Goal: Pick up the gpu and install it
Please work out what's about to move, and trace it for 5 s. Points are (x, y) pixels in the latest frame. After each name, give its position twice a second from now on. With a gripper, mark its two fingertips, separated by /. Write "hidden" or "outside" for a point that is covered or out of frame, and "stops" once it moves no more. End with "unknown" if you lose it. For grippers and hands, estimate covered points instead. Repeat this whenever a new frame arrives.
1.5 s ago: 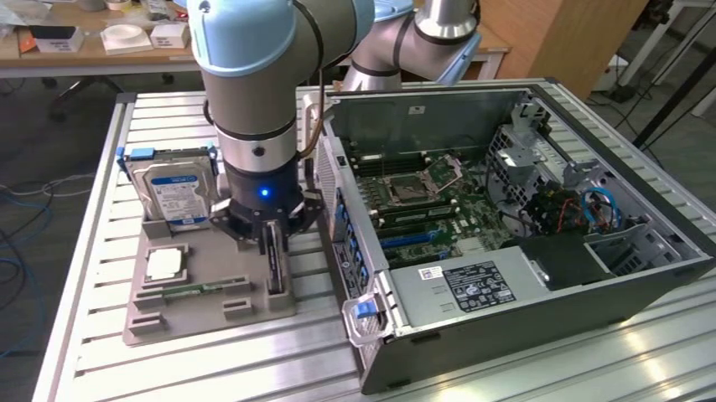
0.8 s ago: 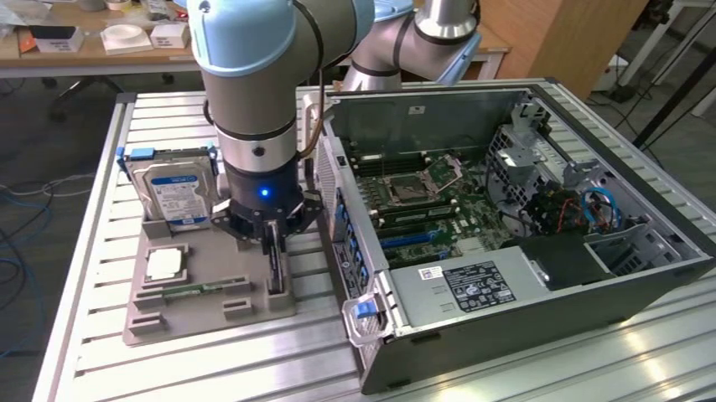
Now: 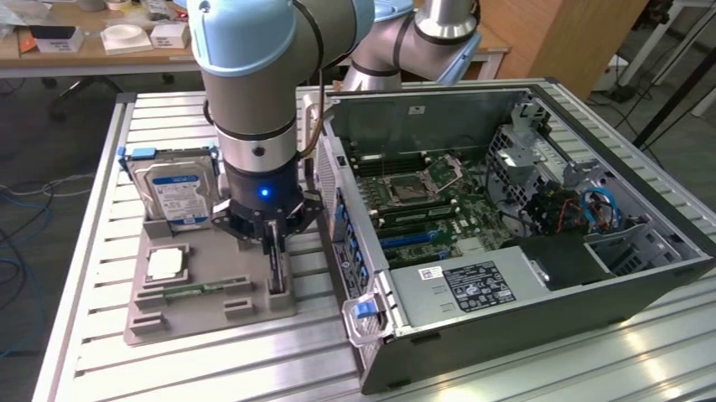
graphics card with black cooler: (274, 252) (274, 252) (274, 252) (274, 250) (273, 243) (272, 236) (270, 229) (270, 222) (270, 216) stops
gripper: (281, 250)/(268, 251) (280, 250)/(268, 251) (280, 250)/(268, 251) (280, 249)/(268, 250) (280, 244)/(268, 246) (279, 239)/(267, 240) (279, 230)/(266, 232) (278, 221)/(264, 223) (277, 213)/(263, 215) stops

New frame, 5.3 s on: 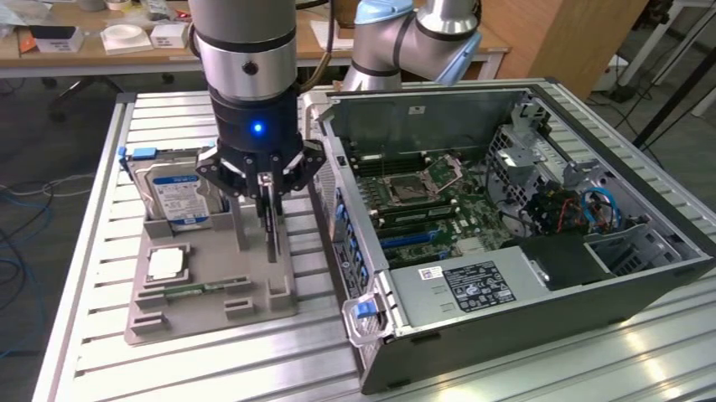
graphics card with black cooler: (270, 216) (269, 210) (268, 204) (267, 198) (267, 188) (266, 178) (265, 168) (264, 158) (265, 156) (267, 156) (278, 153)
gripper: (277, 213)/(263, 214) (276, 211)/(263, 212) (276, 205)/(262, 206) (275, 197)/(261, 198) (274, 187)/(259, 188) (273, 175)/(258, 176) (272, 163)/(256, 164) (271, 152)/(255, 153) (271, 150)/(255, 151) (273, 149)/(256, 150) (281, 148)/(265, 149)

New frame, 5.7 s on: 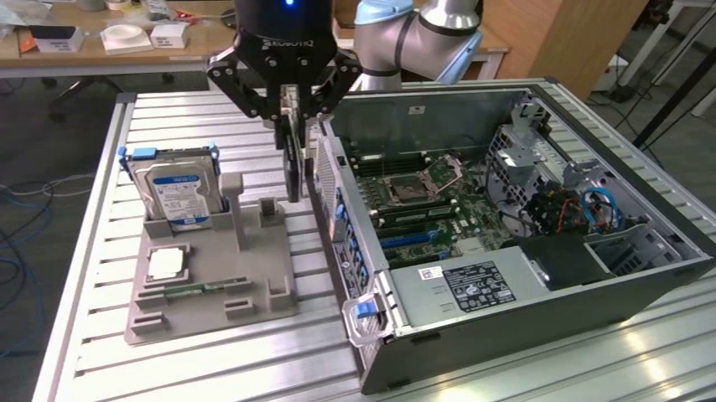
graphics card with black cooler: (293, 148) (305, 147) (317, 145) (330, 143) (343, 142) (356, 141) (369, 139) (381, 138) (395, 137) (408, 136) (421, 135)
gripper: (296, 147)/(280, 148) (307, 146)/(291, 147) (319, 145)/(303, 146) (331, 144)/(316, 144) (343, 142)/(328, 143) (355, 141)/(340, 142) (367, 140)/(352, 141) (380, 139)/(366, 139) (393, 138)/(379, 138) (405, 136)/(392, 137) (418, 135)/(405, 136)

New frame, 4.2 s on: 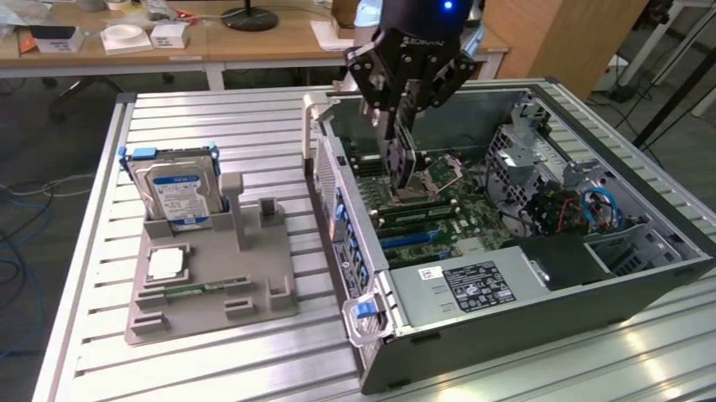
graphics card with black cooler: (401, 136) (413, 136) (426, 135) (437, 134) (447, 133) (456, 131) (463, 130) (468, 130) stops
gripper: (398, 137)/(384, 138) (411, 136)/(397, 136) (423, 135)/(410, 135) (435, 133)/(422, 134) (447, 132)/(434, 133) (458, 131)/(445, 132) (469, 130)/(456, 131) (474, 130)/(462, 130) stops

